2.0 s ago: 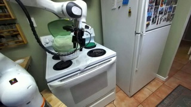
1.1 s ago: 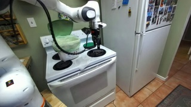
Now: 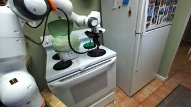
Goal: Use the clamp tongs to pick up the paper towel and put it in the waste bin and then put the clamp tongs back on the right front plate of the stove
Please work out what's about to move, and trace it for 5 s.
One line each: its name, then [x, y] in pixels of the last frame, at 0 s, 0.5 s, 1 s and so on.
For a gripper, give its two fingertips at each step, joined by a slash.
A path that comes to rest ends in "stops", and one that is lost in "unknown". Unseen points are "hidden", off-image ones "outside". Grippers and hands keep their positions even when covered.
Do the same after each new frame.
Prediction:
gripper: [98, 49]/[95, 46] [100, 52]/[96, 49] [100, 53]/[97, 50] [100, 54]/[96, 51] [99, 54]/[96, 51] [98, 53]/[97, 51] [97, 52]/[97, 52] [97, 53]/[96, 52] [96, 54]/[94, 53] stops

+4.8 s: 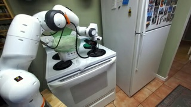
black and metal clamp tongs: [97, 52] [97, 52] [96, 52] [96, 53] [96, 53] [95, 53] [95, 53] [93, 54] stops

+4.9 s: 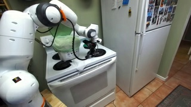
black and metal clamp tongs: [92, 55] [92, 52] [91, 49] [91, 44] [91, 36] [89, 27] [86, 20] [80, 14] [78, 17] [77, 22] [77, 24]
white paper towel: [79, 63] [80, 63] [80, 61] [82, 57] [84, 49] [83, 40] [80, 35] [73, 27] [71, 29] [71, 32] [70, 35]
gripper: [93, 56]/[92, 55] [93, 56]/[92, 55] [91, 49]/[90, 48] [91, 48]/[90, 47] [91, 36]/[91, 34] [89, 30]/[89, 29] [86, 21]/[86, 20] [80, 15]/[79, 13] [78, 19]/[78, 17] [76, 24]/[76, 22] [77, 25]/[77, 23]

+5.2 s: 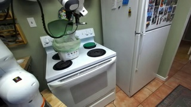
black and metal clamp tongs: [77, 24] [77, 24] [82, 27] [88, 35] [90, 38] [93, 45] [96, 52] stops
gripper: [77, 25]/[77, 23] [77, 26]/[76, 24] [82, 29]/[82, 28] [88, 37]/[88, 36] [90, 40]/[89, 38] [94, 50]/[93, 49] [97, 54]/[96, 53] [98, 54]/[97, 52] [98, 54]/[96, 52] [99, 51]/[95, 47] [96, 52]/[92, 48]

